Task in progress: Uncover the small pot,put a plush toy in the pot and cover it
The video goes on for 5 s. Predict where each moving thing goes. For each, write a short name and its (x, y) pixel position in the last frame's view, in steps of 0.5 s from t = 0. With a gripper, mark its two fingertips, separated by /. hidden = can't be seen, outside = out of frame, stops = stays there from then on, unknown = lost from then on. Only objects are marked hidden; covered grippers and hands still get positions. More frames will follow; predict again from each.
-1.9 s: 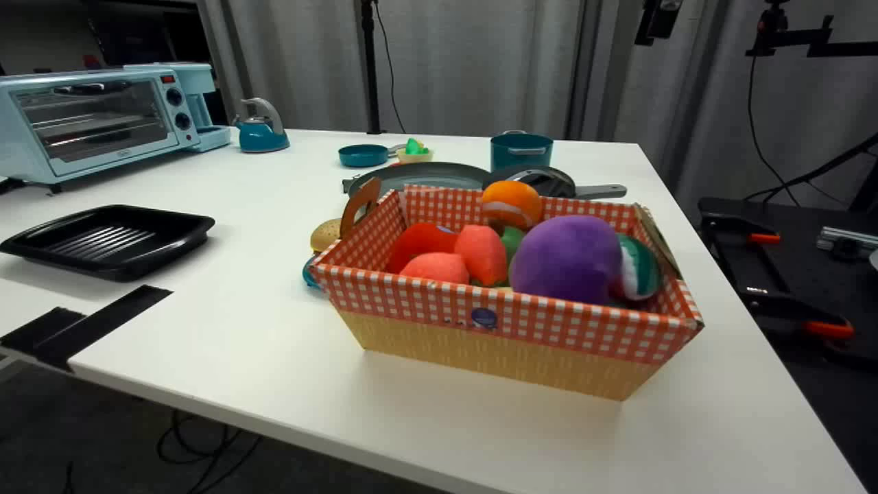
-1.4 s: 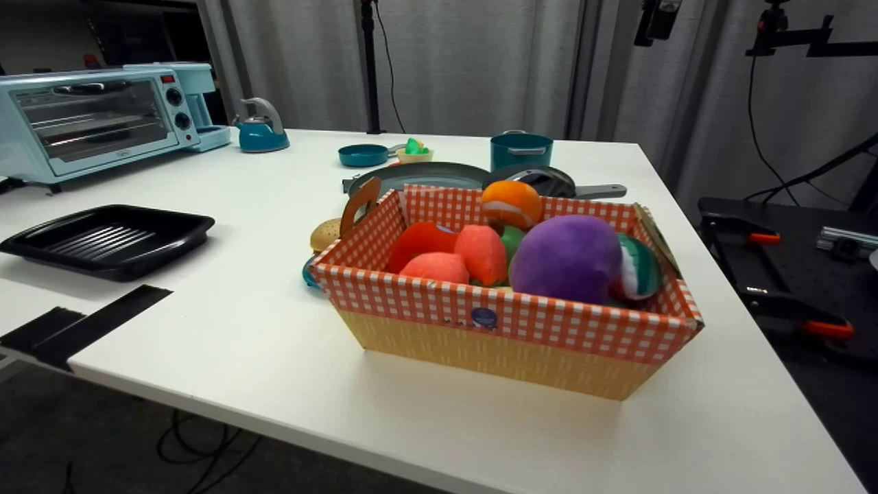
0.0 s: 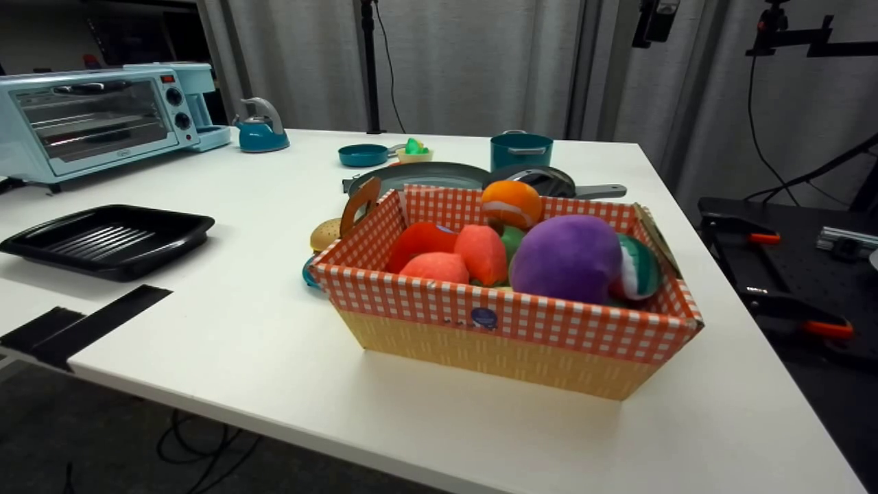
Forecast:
glass pot lid: (530, 182) (530, 182) (530, 182) (530, 182) (530, 182) (528, 183) (523, 184) (519, 185) (519, 165) (524, 134) (541, 118)
gripper: (642, 46)/(655, 41) (633, 75)/(649, 79) (604, 95)/(623, 107) (577, 116)/(599, 132) (551, 139)/(575, 155) (530, 158)/(557, 176) (516, 174)/(534, 188) (512, 177)/(516, 181) (513, 167)/(517, 171) (516, 116)/(519, 119) (536, 105)/(537, 107)

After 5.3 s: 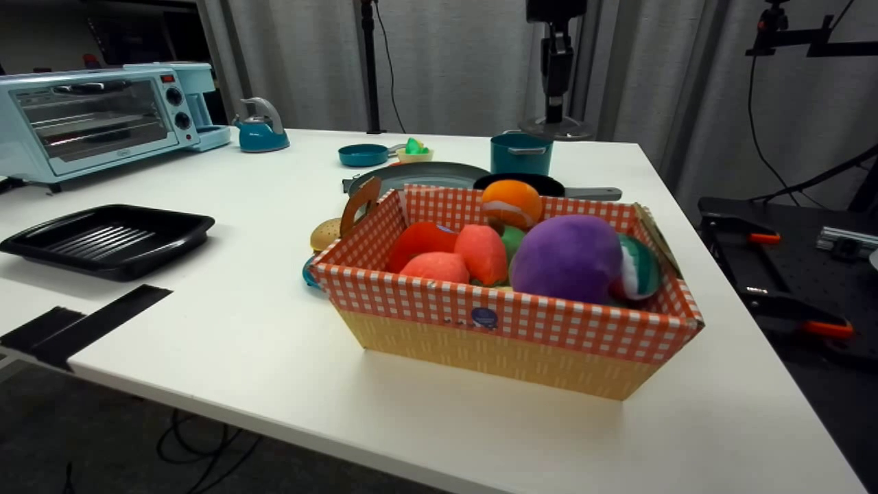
glass pot lid: (556, 126) (584, 149) (566, 159) (545, 168) hidden hidden hidden hidden hidden hidden hidden
gripper: (553, 119)/(554, 121) (582, 143)/(583, 145) (571, 164)/(572, 167) (543, 163)/(544, 166) (542, 170)/(543, 175) (542, 167)/(546, 183) (536, 151)/(538, 171) (527, 119)/(530, 138) (522, 103)/(534, 124) (522, 110)/(551, 137) (528, 122)/(569, 153)

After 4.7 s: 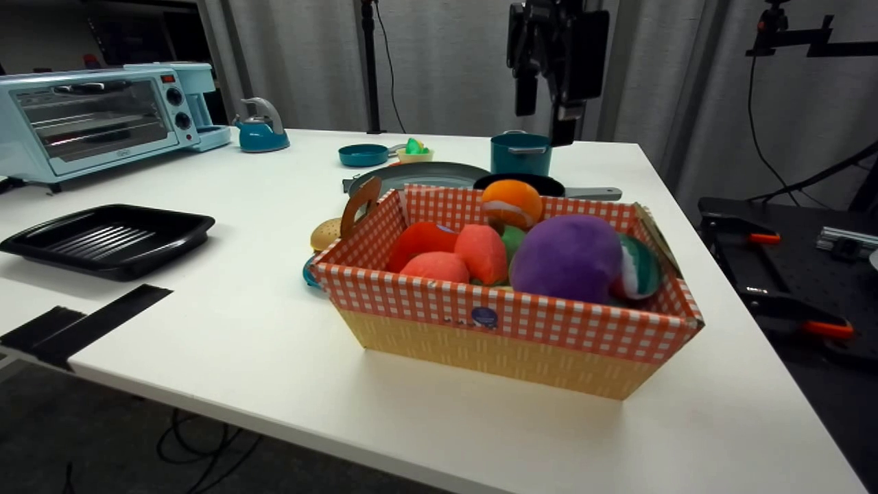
orange plush fruit: (510, 207) (510, 207) (510, 207) (513, 208) (516, 208) (512, 197) (502, 168) (492, 133) (512, 142) (534, 158) hidden
gripper: (525, 114)/(559, 142) (530, 129)/(572, 162) (524, 156)/(566, 190) (505, 178)/(543, 212) (504, 204)/(518, 218) (503, 199)/(509, 205) (488, 156)/(493, 161) (482, 129)/(485, 133) (499, 135)/(501, 139) (527, 155)/(535, 167) (527, 144)/(546, 170)

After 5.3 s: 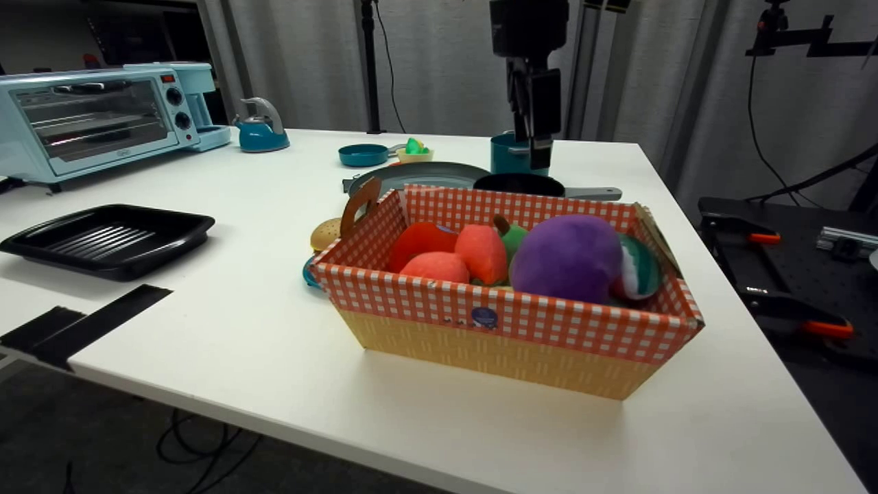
glass pot lid: hidden hidden hidden hidden hidden hidden hidden hidden hidden (538, 173) (539, 149)
gripper: (524, 140)/(540, 166) (513, 129)/(516, 152) (519, 122)/(509, 143) (536, 138)/(524, 154) (552, 154)/(543, 167) (562, 171)/(553, 185) (550, 187)/(542, 202) (542, 189)/(539, 193) (542, 187)/(540, 191) (541, 164)/(540, 168) (541, 129)/(540, 133)

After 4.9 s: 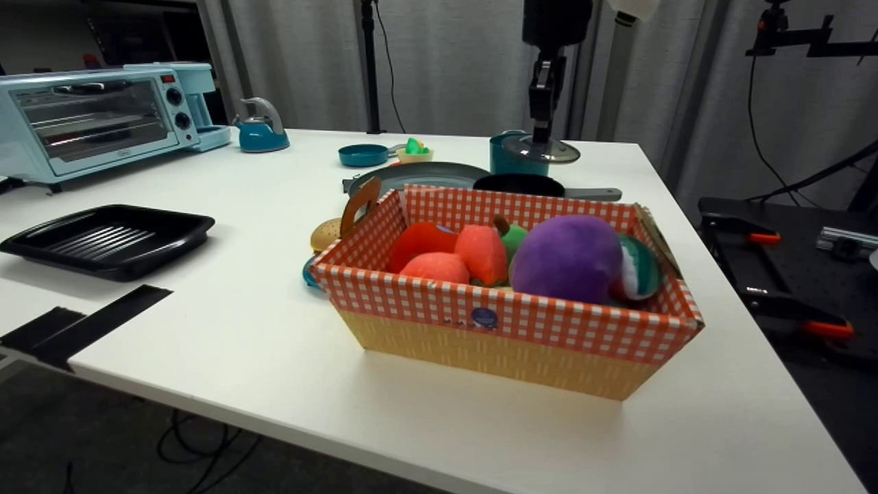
glass pot lid: (540, 148) (535, 150) (530, 152) (518, 167) (514, 181) stops
gripper: (542, 137)/(541, 141) (535, 122)/(534, 126) (530, 139)/(530, 143) (518, 154)/(518, 159) (513, 168)/(513, 173) (514, 161)/(515, 184) (510, 144)/(511, 179) (501, 123)/(496, 153) (503, 84)/(489, 105) (523, 55)/(507, 72) (553, 34)/(538, 48)

